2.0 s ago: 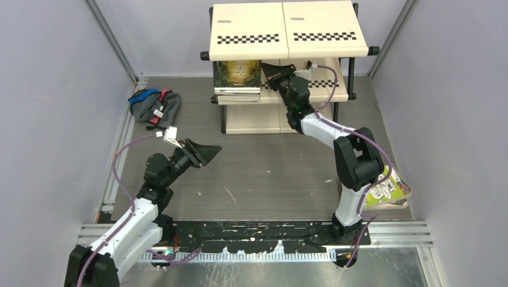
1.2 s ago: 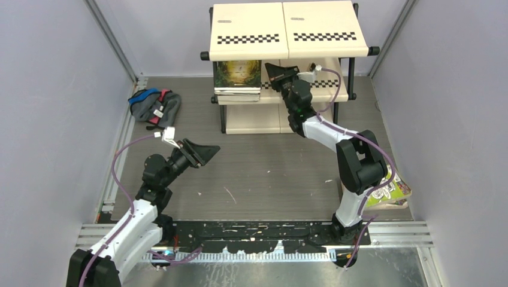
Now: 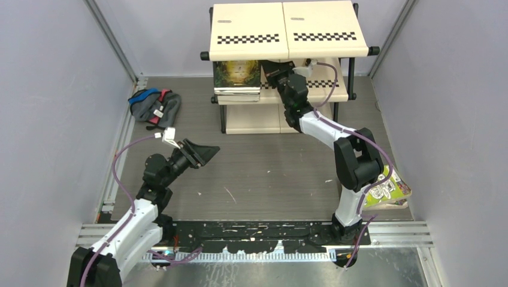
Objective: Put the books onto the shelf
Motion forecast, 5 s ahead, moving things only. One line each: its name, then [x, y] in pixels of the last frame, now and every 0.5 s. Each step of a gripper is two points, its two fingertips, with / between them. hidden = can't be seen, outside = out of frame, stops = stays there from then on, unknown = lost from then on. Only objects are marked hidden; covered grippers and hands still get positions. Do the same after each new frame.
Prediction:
lime green book: [378, 186] [378, 186] [378, 186] [378, 186] [378, 186] [378, 186] [378, 186] [377, 186] [374, 182] [372, 175] [365, 168]
orange book: [371, 191] [371, 191] [371, 191] [371, 191] [371, 191] [371, 191] [371, 191] [371, 191] [370, 187] [367, 181] [362, 176]
dark green coin book: [378, 192] [378, 192] [378, 192] [378, 192] [378, 192] [378, 192] [378, 192] [377, 191] [374, 188] [372, 180] [366, 173]
robot's left gripper: [212, 148]/[218, 146] [211, 150]/[218, 148] [213, 150]/[222, 148] [230, 158]/[237, 160] [243, 171]/[247, 172] [244, 178]/[248, 180] [247, 181]/[250, 182] [248, 185]/[251, 187] [247, 185]/[250, 186] [249, 185]/[251, 186] [250, 182]/[252, 182]
robot's right gripper: [262, 60]/[262, 61] [269, 65]/[271, 68] [287, 91]/[294, 99] [332, 136]/[335, 140] [378, 164]/[378, 165] [395, 190]/[395, 191] [395, 201]/[395, 201] [399, 211]/[399, 212] [385, 216]/[385, 216] [392, 209]/[392, 209] [390, 186]/[389, 186]

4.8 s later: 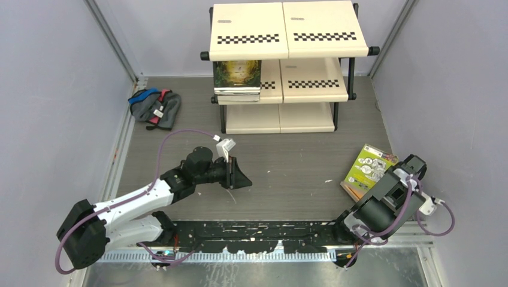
lime green book: [370, 170] [357, 164] [348, 160] [337, 158] [323, 160] [311, 161] [300, 162] stops
orange book: [366, 177] [356, 173] [349, 170] [340, 167] [327, 168] [317, 168] [308, 169] stops
dark green coin book: [370, 175] [357, 170] [349, 165] [339, 163] [326, 163] [316, 164] [306, 165] stops
robot's left gripper: [250, 182]/[252, 183] [250, 181]/[252, 182] [252, 182]/[254, 183] [253, 179]/[255, 180] [252, 183]/[255, 184] [246, 181]/[257, 184] [256, 180]/[266, 180] [271, 169]/[279, 169] [280, 169]/[289, 168] [285, 168]/[293, 167] [286, 168]/[292, 167]
robot's right gripper: [395, 191]/[395, 191] [379, 175]/[379, 175] [372, 164]/[372, 164] [360, 156]/[360, 157] [346, 158]/[346, 158] [330, 156]/[330, 157] [322, 154]/[322, 155] stops

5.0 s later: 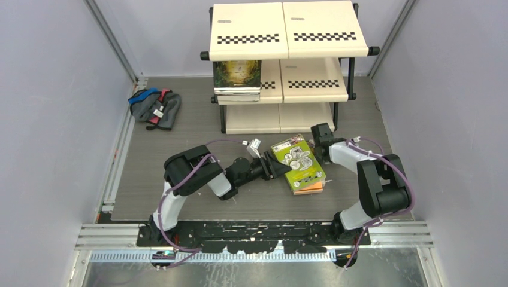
lime green book: [298, 163] [301, 162] [298, 161] [295, 160] [287, 155] [280, 144] [278, 129] [283, 124] [289, 119] [294, 122] [297, 124]
robot's left gripper: [286, 168]/[291, 167] [288, 166]/[289, 165] [285, 165]/[287, 165] [282, 162]/[284, 162] [274, 159]/[276, 160] [268, 146]/[271, 147] [265, 135]/[269, 135] [269, 129]/[272, 128] [277, 128]/[280, 126] [284, 131]/[286, 130] [287, 132]/[289, 130]
robot's right gripper: [320, 155]/[320, 156] [321, 157]/[321, 158] [329, 159]/[329, 160] [337, 151]/[341, 161] [333, 149]/[339, 158] [317, 152]/[325, 160] [308, 153]/[311, 163] [308, 145]/[305, 157] [306, 145]/[303, 158] [307, 141]/[302, 154] [306, 139]/[301, 150]

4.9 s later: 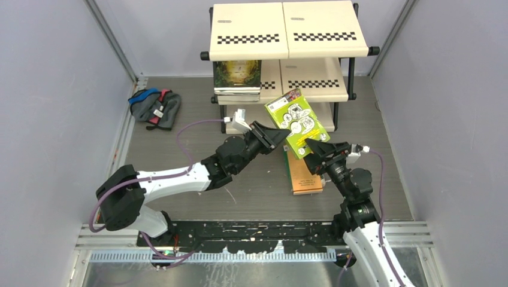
lime green book: [297, 124] [298, 123] [297, 122] [300, 117] [309, 103] [316, 89] [318, 79] [321, 69] [320, 71] stops
robot's left gripper: [286, 132]/[288, 130] [287, 132]/[289, 130] [286, 131]/[288, 129] [278, 129]/[286, 127] [268, 128]/[277, 127] [255, 137]/[265, 137] [247, 138]/[257, 139] [242, 139]/[253, 140] stops
robot's right gripper: [306, 139]/[301, 150] [305, 140]/[303, 143] [305, 138]/[303, 142] [308, 132]/[307, 135] [316, 117]/[314, 121] [320, 99]/[320, 103] [314, 85]/[315, 90] [318, 76]/[321, 84] [316, 78]/[323, 91] [315, 83]/[323, 96] [318, 83]/[325, 96]

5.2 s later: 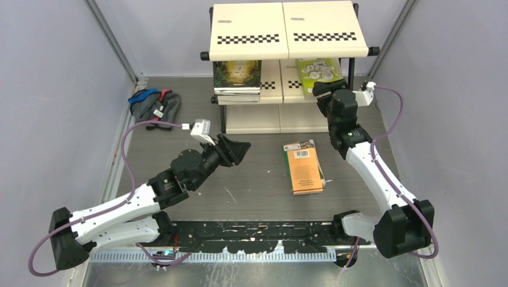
robot's left gripper: [239, 142]/[249, 142] [239, 142]/[249, 142] [239, 142]/[249, 142] [239, 142]/[249, 143] [238, 144]/[248, 145] [256, 166]/[266, 169] [276, 170]/[286, 174] [289, 163]/[300, 166] stops
robot's right gripper: [317, 83]/[324, 96] [312, 87]/[319, 99] [311, 82]/[318, 95] [309, 82]/[316, 94] [312, 90]/[319, 103] [317, 138]/[326, 149] [323, 166]/[332, 178] [319, 182]/[327, 195] [314, 183]/[322, 197] [313, 181]/[320, 195] [311, 176]/[317, 189]

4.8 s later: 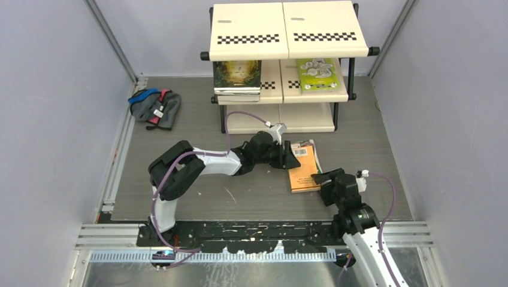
orange book: [302, 168] [302, 168] [302, 167] [302, 167] [302, 167] [302, 167] [304, 162] [309, 151] [310, 138] [308, 114] [304, 94]
robot's left gripper: [292, 164]/[300, 165] [293, 164]/[301, 165] [293, 164]/[301, 165] [293, 164]/[301, 166] [293, 165]/[301, 166] [294, 165]/[302, 166] [280, 164]/[289, 164] [268, 154]/[278, 154] [261, 159]/[271, 159] [258, 163]/[268, 164] [257, 162]/[267, 162]
robot's right gripper: [312, 176]/[318, 190] [311, 175]/[316, 186] [311, 177]/[314, 185] [309, 179]/[312, 187] [308, 178]/[310, 185] [306, 179]/[308, 182] [307, 174]/[309, 178] [312, 164]/[314, 168] [317, 151]/[319, 155] [316, 128]/[318, 132] [309, 106]/[311, 110]

